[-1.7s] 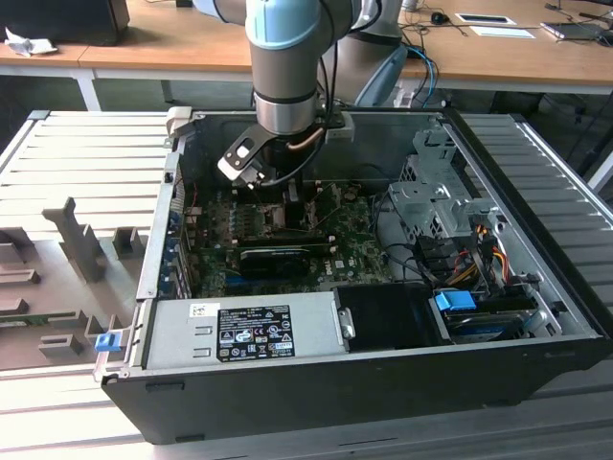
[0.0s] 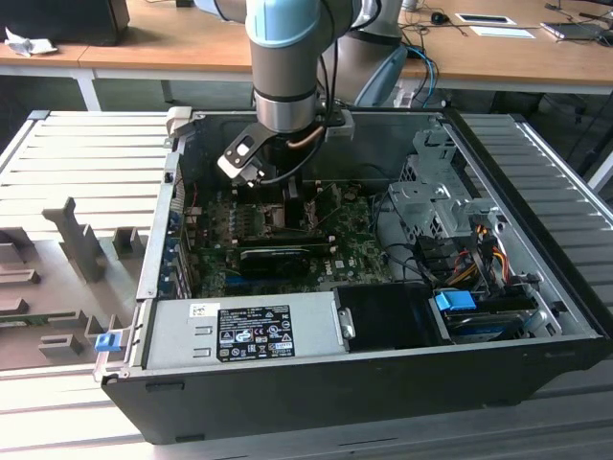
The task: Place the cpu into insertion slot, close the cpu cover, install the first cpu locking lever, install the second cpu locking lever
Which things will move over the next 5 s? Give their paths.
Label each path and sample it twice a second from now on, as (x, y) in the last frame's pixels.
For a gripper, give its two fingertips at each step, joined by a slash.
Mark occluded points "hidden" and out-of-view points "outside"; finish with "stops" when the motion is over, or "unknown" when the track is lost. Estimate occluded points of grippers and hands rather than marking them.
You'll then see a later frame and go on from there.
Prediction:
gripper: (297, 235)/(292, 210) (295, 228)/(293, 216) (294, 217)/(294, 217) (299, 217)/(299, 216) (299, 211)/(299, 211) (299, 206)/(299, 206) (300, 203)/(299, 203) (300, 200)/(300, 199) (300, 196)/(300, 196) (300, 192)/(300, 192) (300, 189)/(300, 189)

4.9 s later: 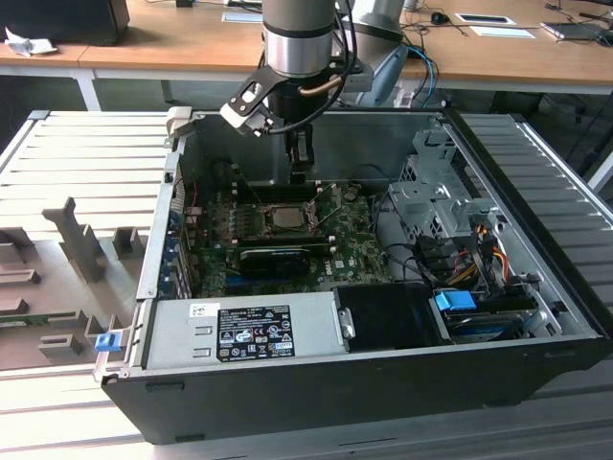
gripper: (300, 189)/(300, 189) (300, 187)/(300, 187) (300, 185)/(300, 184) (301, 183)/(300, 182) (301, 178)/(301, 177) (307, 177)/(307, 177) (317, 179)/(317, 179) (322, 180)/(322, 180) (332, 184)/(332, 184) (340, 189)/(340, 189) (347, 194)/(347, 194)

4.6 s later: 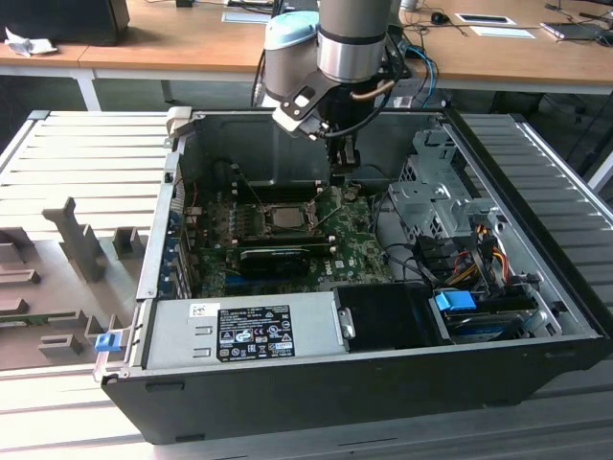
metal CPU socket cover: (325, 205) (325, 205) (325, 205) (325, 205) (324, 204) (314, 204) (303, 207) (292, 216) stops
gripper: (341, 190)/(341, 190) (347, 195)/(347, 194) (353, 195)/(353, 195) (358, 198)/(358, 198) (352, 201)/(352, 201) (335, 203)/(335, 203) (310, 209)/(310, 208) (303, 214)/(303, 213) (299, 215)/(299, 214) (296, 215)/(296, 215) (293, 215)/(293, 214)

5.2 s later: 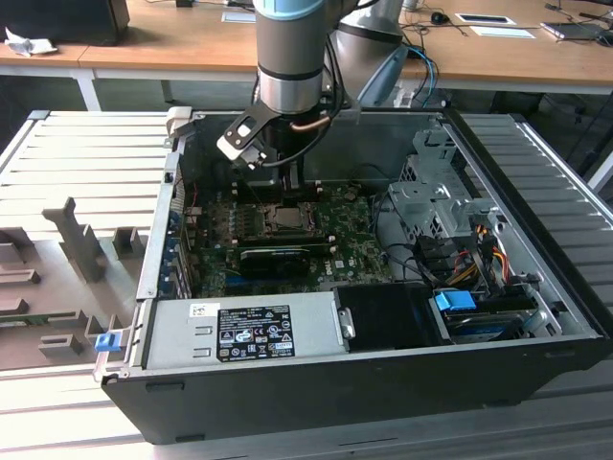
gripper: (293, 213)/(293, 212) (293, 210)/(293, 210) (293, 205)/(293, 205) (293, 200)/(293, 200) (293, 192)/(293, 192) stops

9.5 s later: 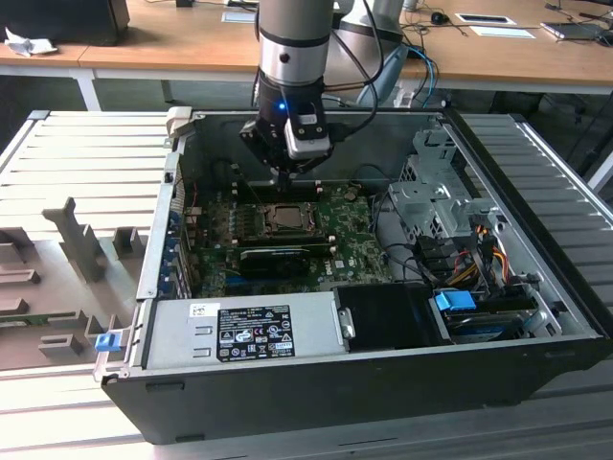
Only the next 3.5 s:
gripper: (287, 196)/(287, 196) (287, 197)/(287, 196) (287, 197)/(286, 197) (291, 197)/(290, 197) (294, 198)/(294, 198) (297, 198)/(296, 198) stops

